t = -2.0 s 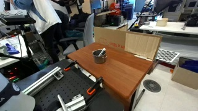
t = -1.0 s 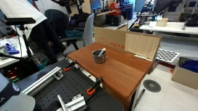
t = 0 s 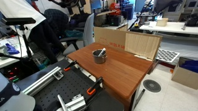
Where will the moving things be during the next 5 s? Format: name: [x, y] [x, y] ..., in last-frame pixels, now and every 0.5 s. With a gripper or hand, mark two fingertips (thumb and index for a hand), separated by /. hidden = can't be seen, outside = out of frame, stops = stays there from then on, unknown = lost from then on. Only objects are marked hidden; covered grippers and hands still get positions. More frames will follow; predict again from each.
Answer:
gripper: [83, 16]/[73, 15] [91, 30]/[82, 27] [98, 39]/[91, 35] [102, 45]/[95, 41] [103, 49]/[97, 45] [104, 52]/[98, 48] [102, 52]/[100, 50] [102, 51]/[100, 50] [103, 52]/[99, 49] [105, 50]/[99, 46] [105, 51]/[98, 47]

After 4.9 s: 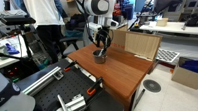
white marker with black cap: [100, 54] [100, 54] [99, 53] [96, 49] [92, 44] [88, 42] [86, 49] [87, 53] stops
human hand on the left: outside outside outside outside outside outside [21, 31]/[19, 32] [29, 34]/[28, 36] outside outside outside
gripper: [105, 51]/[98, 47] [103, 52]/[99, 49] [103, 50]/[102, 49] [104, 49]/[102, 48] [102, 37]/[100, 36] [92, 38]/[91, 37] [91, 46]/[89, 45] [91, 51]/[90, 50] [93, 53]/[92, 52] [96, 53]/[92, 51] [97, 49]/[91, 46]

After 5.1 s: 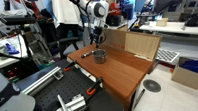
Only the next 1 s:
gripper: [97, 48]/[91, 45] [95, 35]/[89, 33] [94, 35]/[88, 33]

